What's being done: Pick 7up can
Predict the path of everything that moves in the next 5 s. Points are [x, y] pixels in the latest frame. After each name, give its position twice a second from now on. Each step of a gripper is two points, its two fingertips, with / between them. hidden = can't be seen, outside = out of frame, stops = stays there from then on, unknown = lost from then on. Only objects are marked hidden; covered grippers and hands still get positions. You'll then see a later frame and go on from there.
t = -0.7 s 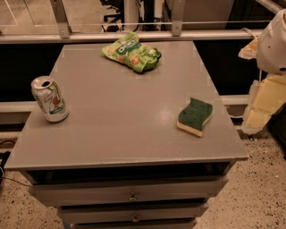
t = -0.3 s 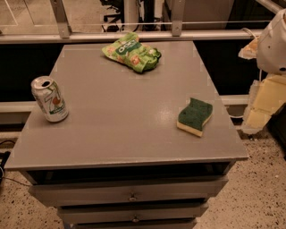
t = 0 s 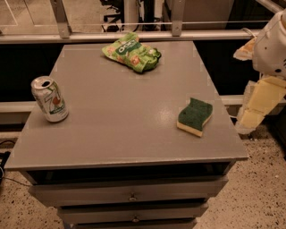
robot gripper: [242, 130]/[235, 55] [196, 125]/[196, 58] [150, 124]/[156, 60] [119, 124]/[128, 62] [110, 123]/[120, 62] [96, 121]/[106, 63] [80, 120]/[90, 65] [64, 119]/[74, 67] [50, 120]/[59, 73] [39, 119]/[48, 82] [34, 113]/[43, 90]

